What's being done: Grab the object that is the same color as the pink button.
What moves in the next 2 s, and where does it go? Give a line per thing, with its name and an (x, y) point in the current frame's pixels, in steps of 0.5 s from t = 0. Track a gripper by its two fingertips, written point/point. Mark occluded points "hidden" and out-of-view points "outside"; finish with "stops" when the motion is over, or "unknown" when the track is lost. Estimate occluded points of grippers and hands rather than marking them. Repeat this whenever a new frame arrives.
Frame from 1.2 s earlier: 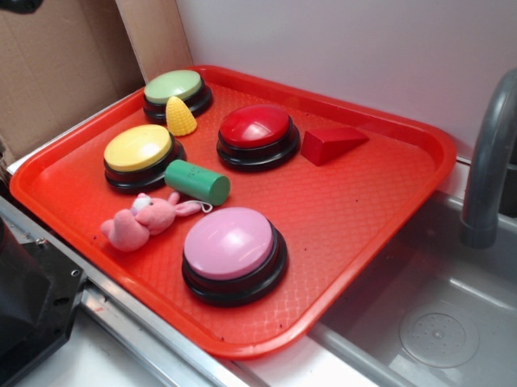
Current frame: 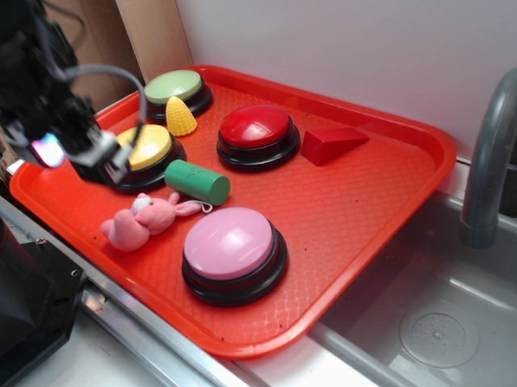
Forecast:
pink plush bunny: (145, 220) (141, 199) (136, 177) (132, 156) (136, 55)
robot's right gripper: (64, 167)/(115, 180) (105, 218)/(154, 234) (111, 228)/(155, 242) (111, 189)/(139, 196) (122, 60)/(146, 61)

